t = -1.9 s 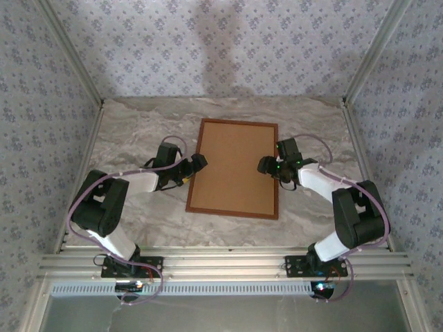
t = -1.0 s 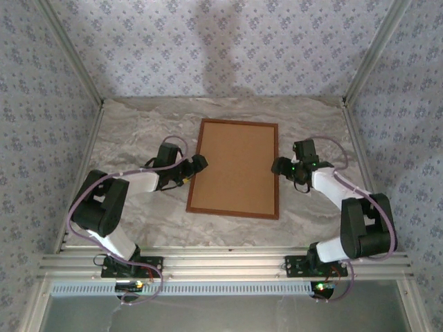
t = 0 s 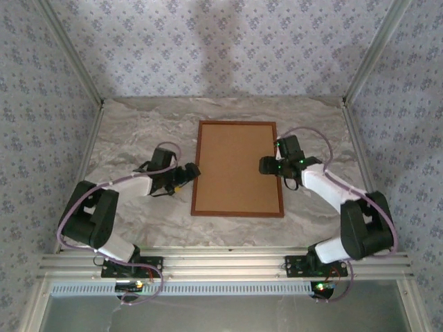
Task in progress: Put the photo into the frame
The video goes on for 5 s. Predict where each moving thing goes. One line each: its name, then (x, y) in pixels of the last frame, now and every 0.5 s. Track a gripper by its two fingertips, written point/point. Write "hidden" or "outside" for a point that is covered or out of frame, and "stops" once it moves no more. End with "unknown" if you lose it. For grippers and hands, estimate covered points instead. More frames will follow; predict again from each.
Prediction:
robot's left gripper: (182, 186)/(198, 174) (178, 186)/(191, 177) (178, 187)/(193, 180) (178, 188)/(194, 181) (178, 185)/(195, 178) (183, 163)/(201, 158) (190, 161)/(199, 159) (195, 162)/(197, 162) (193, 168)/(195, 168) stops
robot's right gripper: (263, 166)/(279, 167) (228, 200)/(244, 192) (219, 208)/(234, 196) (220, 204)/(235, 191) (223, 189)/(245, 177) (255, 161)/(280, 158) (283, 152)/(307, 158) (280, 150)/(296, 154) (277, 142)/(287, 144) (274, 146)/(284, 147) (273, 147)/(283, 149)

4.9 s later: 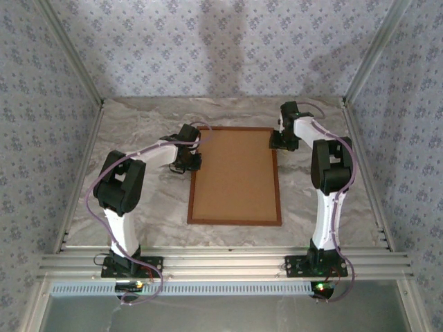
robot's right gripper: (273, 148)/(283, 149) (272, 147)/(282, 148) (268, 148)/(279, 147) (272, 143)/(284, 142) (285, 153)/(298, 154) (279, 169)/(292, 171) (274, 162)/(287, 164) (274, 166)/(287, 167) (275, 168)/(288, 169) (273, 169)/(286, 169) (270, 170)/(283, 169)

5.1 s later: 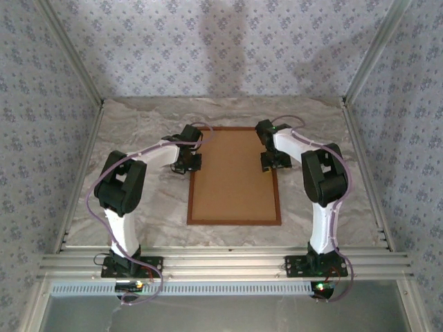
robot's left gripper: (193, 168)/(194, 168) (192, 168)/(194, 168) (192, 168)/(193, 168) (192, 168)/(193, 168) (192, 168)/(193, 168) (192, 168)/(193, 168) (192, 168)/(194, 168) (192, 168)/(193, 168) (192, 168)/(193, 168) (191, 168)/(192, 168) (178, 164)/(193, 164)
robot's right gripper: (269, 170)/(283, 168) (268, 170)/(283, 167) (281, 165)/(296, 165) (279, 193)/(294, 195) (276, 202)/(292, 203) (277, 205)/(293, 205) (274, 206)/(290, 206) (274, 206)/(290, 204) (272, 207)/(287, 205) (272, 176)/(287, 178) (269, 153)/(280, 155)

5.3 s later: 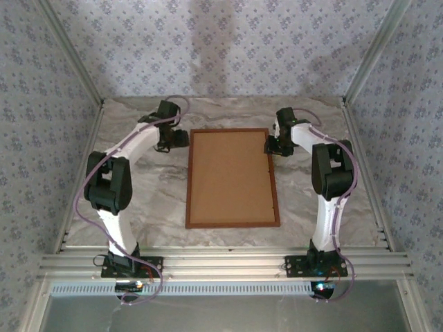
robot's left gripper: (169, 145)/(184, 143) (175, 145)/(188, 144) (177, 149)/(190, 148) (179, 152)/(192, 151) (180, 151)/(193, 151) (178, 148)/(191, 148) (180, 149)/(193, 149) (184, 153)/(197, 153) (182, 152)/(195, 152) (177, 152)/(191, 151) (176, 152)/(190, 151)

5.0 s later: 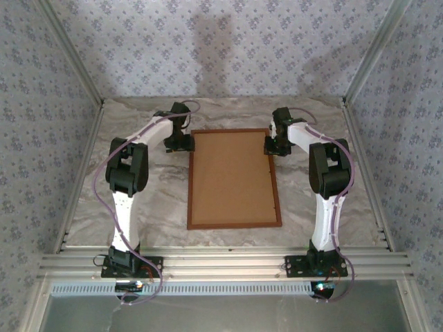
robot's left gripper: (176, 152)/(190, 151) (179, 152)/(192, 151) (181, 152)/(194, 151) (184, 151)/(197, 151) (184, 150)/(197, 152) (185, 150)/(198, 151) (186, 150)/(199, 151) (189, 151)/(202, 152) (187, 151)/(200, 151) (177, 147)/(191, 147) (181, 151)/(195, 150)

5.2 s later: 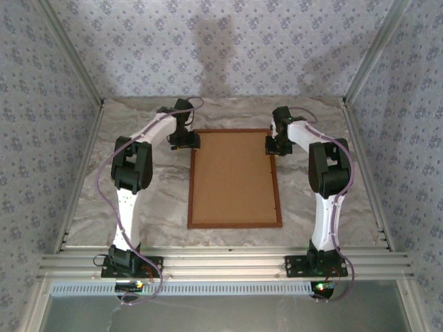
robot's left gripper: (182, 149)/(195, 148) (183, 152)/(196, 151) (183, 152)/(196, 151) (177, 141)/(192, 139) (166, 183)/(182, 182) (169, 205)/(185, 204) (174, 210)/(189, 208) (176, 211)/(192, 210) (180, 212)/(196, 213) stops

